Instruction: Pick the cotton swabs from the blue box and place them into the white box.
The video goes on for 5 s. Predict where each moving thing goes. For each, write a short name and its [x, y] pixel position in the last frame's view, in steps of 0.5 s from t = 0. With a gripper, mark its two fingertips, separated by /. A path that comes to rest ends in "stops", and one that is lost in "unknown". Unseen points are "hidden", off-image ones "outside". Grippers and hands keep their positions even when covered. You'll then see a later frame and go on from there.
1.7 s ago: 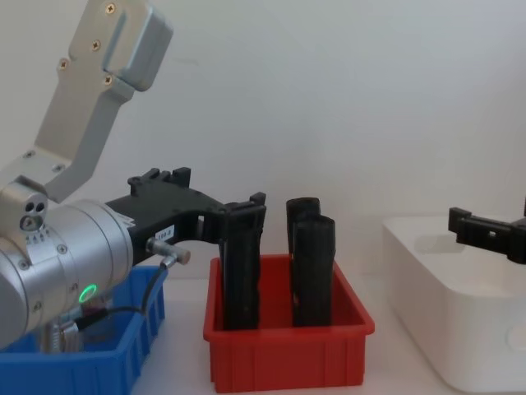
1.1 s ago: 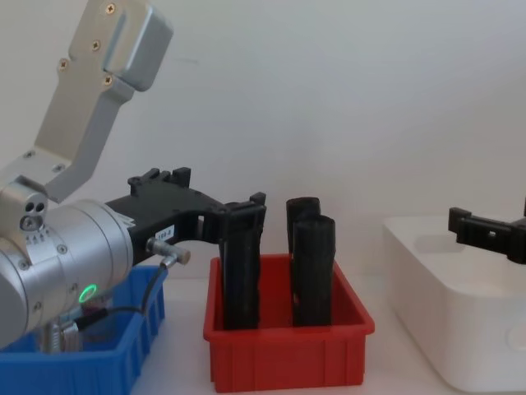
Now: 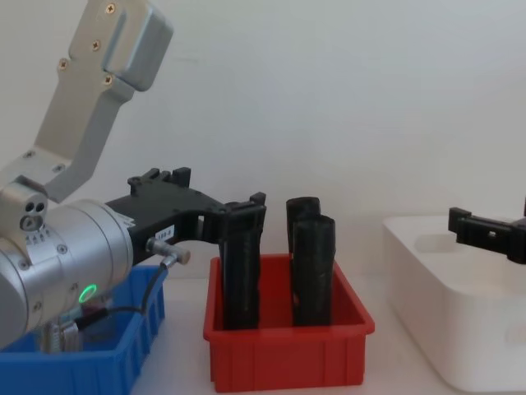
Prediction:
clear cotton swab jar with blue lid: [59, 340] [59, 340] [59, 340] [59, 340] [59, 340] [59, 340] [59, 340] [57, 340] [53, 340] [58, 314] [74, 260]
left gripper: [184, 176]/[260, 202] [179, 178]/[253, 202] [166, 185]/[238, 206] [121, 211]/[191, 225] [74, 240]/[142, 251] [46, 266]/[113, 279] [28, 288]/[95, 302] [27, 298]/[86, 309] [37, 306]/[81, 312] [42, 276]/[85, 281] [59, 220]/[103, 227]

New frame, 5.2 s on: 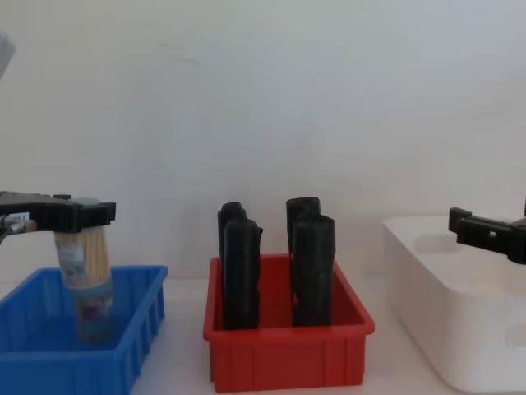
clear cotton swab jar with blue lid: [82, 244] [92, 244] [130, 239] [181, 238] [220, 240] [245, 243] [269, 245] [280, 246] stops
left gripper: [67, 202]/[111, 211] [78, 204]/[122, 212] [117, 198]/[158, 206] [170, 195]/[207, 205] [211, 196]/[245, 207] [237, 197]/[270, 209] [264, 198]/[296, 211] [275, 198]/[308, 211] stops
right gripper: [454, 219]/[524, 205] [454, 219]/[524, 205] [454, 219]/[524, 205] [454, 219]/[524, 205] [446, 222]/[518, 206] [433, 226]/[505, 209] [419, 230]/[491, 211] [375, 249]/[443, 222] [307, 284]/[367, 244] [280, 295]/[337, 253] [269, 282]/[320, 243]

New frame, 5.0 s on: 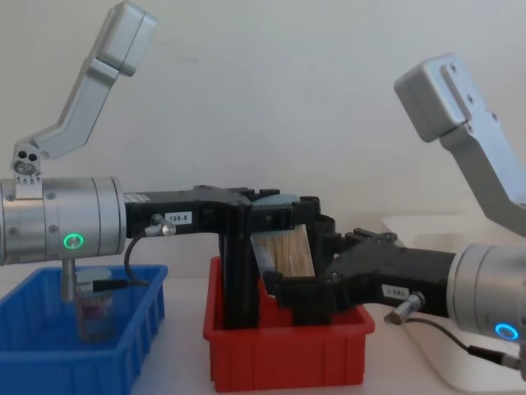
clear cotton swab jar with blue lid: [281, 246] [279, 246] [277, 246] [305, 237] [339, 226] [400, 260] [468, 305] [499, 330] [505, 343] stops
left gripper: [276, 198]/[309, 211] [274, 198]/[310, 212] [272, 198]/[311, 213] [270, 197]/[312, 214] [268, 197]/[313, 216] [268, 197]/[313, 216] [268, 197]/[313, 216] [268, 197]/[313, 216] [268, 197]/[313, 216] [263, 199]/[311, 220] [250, 201]/[303, 226]
right gripper: [269, 282]/[320, 243] [261, 274]/[304, 243] [252, 267]/[288, 243] [277, 255]/[310, 234] [310, 242]/[343, 223] [369, 236]/[410, 218] [435, 231]/[485, 215] [464, 227]/[519, 211] [469, 224]/[524, 208] [469, 224]/[524, 209] [465, 224]/[524, 210]

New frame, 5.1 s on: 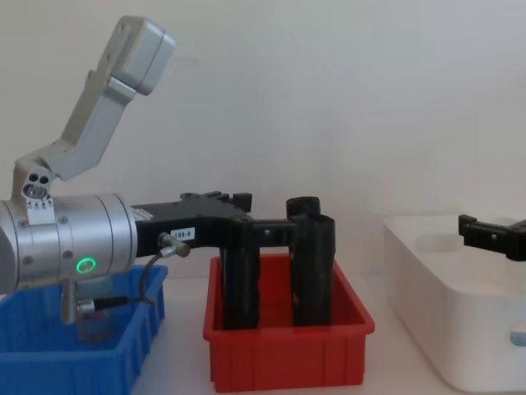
left gripper: [247, 202]/[302, 227] [230, 198]/[292, 226] [209, 188]/[277, 215] [187, 177]/[262, 204] stops
right gripper: [464, 225]/[524, 210] [456, 221]/[524, 207] [455, 220]/[524, 205] [454, 218]/[524, 204] [447, 222]/[519, 207] [421, 230]/[488, 213] [379, 239]/[438, 219] [337, 244]/[391, 220] [313, 248]/[356, 224] [302, 250]/[331, 230] [300, 241]/[322, 227]

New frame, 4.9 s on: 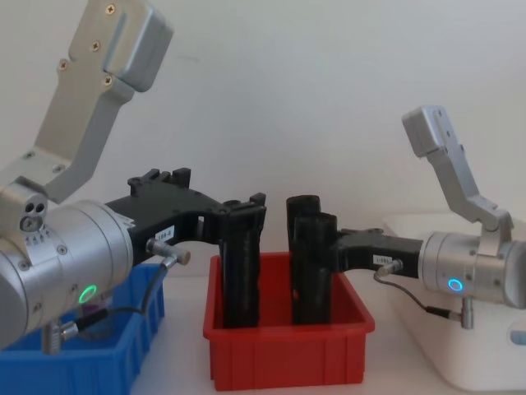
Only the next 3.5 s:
black garbage bag roll: [314, 276] [321, 238] [328, 200] [357, 157] [408, 150] [479, 189] [496, 275] [503, 309]
right gripper: [298, 249]/[320, 235] [307, 207]/[330, 195] [316, 164]/[339, 155] [344, 119]/[369, 114] [393, 110]/[420, 105] [459, 147]/[489, 142] [479, 181]/[524, 174] [482, 187]/[524, 179]

